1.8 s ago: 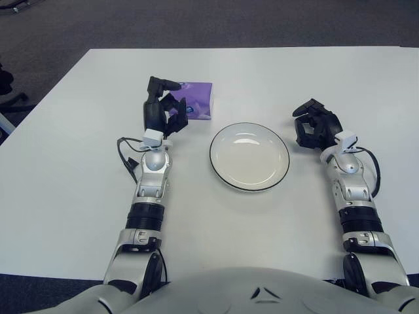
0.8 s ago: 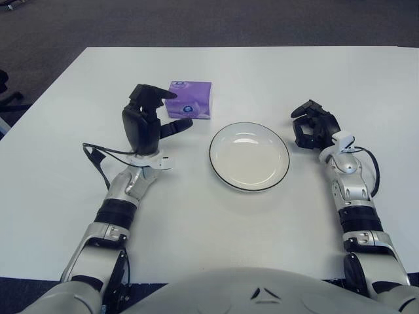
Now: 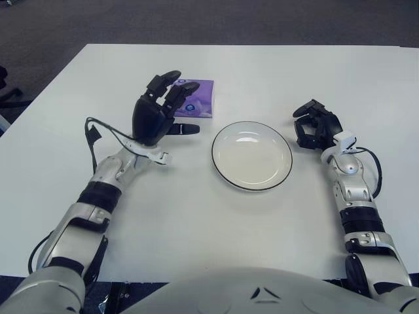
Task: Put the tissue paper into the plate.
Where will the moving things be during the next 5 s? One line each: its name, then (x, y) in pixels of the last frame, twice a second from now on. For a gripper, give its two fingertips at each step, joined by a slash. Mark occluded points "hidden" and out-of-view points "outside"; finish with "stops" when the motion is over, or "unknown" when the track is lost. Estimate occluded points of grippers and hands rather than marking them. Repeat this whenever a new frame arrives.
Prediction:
purple tissue pack: (191, 99) (191, 99) (191, 99) (191, 99) (191, 99) (191, 99) (191, 99) (190, 100) (189, 101) (194, 96) (217, 97)
left gripper: (199, 129)/(198, 84) (204, 119)/(206, 68) (206, 116)/(211, 67) (207, 114)/(211, 68) (208, 113)/(211, 69) (208, 114)/(210, 73) (208, 116)/(210, 77) (208, 116)/(209, 82) (208, 116)/(209, 88) (212, 113)/(215, 82) (227, 122)/(239, 87)

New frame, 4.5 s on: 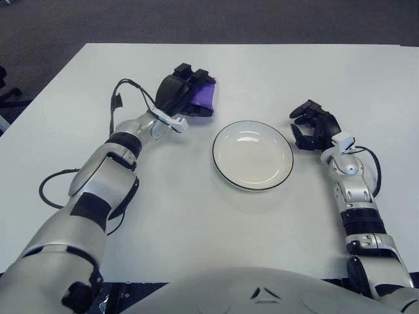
purple tissue pack: (194, 96) (217, 97) (240, 99) (254, 115) (262, 138) (266, 154) (265, 161) stops
left gripper: (212, 113)/(215, 82) (227, 122)/(239, 87) (242, 131)/(263, 92) (250, 148)/(278, 109) (253, 168)/(285, 133) (253, 177)/(293, 145) (250, 178)/(305, 140) (246, 169)/(302, 127) (240, 155)/(288, 110) (222, 134)/(258, 85) (203, 118)/(227, 72)

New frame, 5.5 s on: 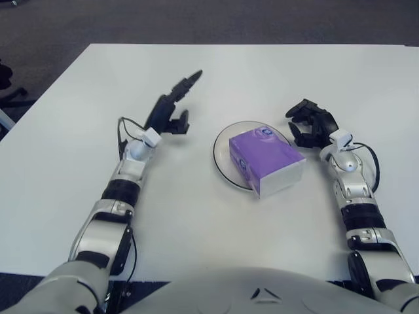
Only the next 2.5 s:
left gripper: (187, 110)/(202, 71) (188, 102)/(188, 74) (192, 110)/(185, 86) (186, 118)/(183, 96) (185, 120)/(181, 99) (186, 122)/(181, 100)
right gripper: (289, 122)/(286, 116) (289, 123)/(286, 116) (289, 123)/(286, 116) (290, 123)/(286, 116) (295, 121)/(292, 114) (304, 115)/(304, 109)

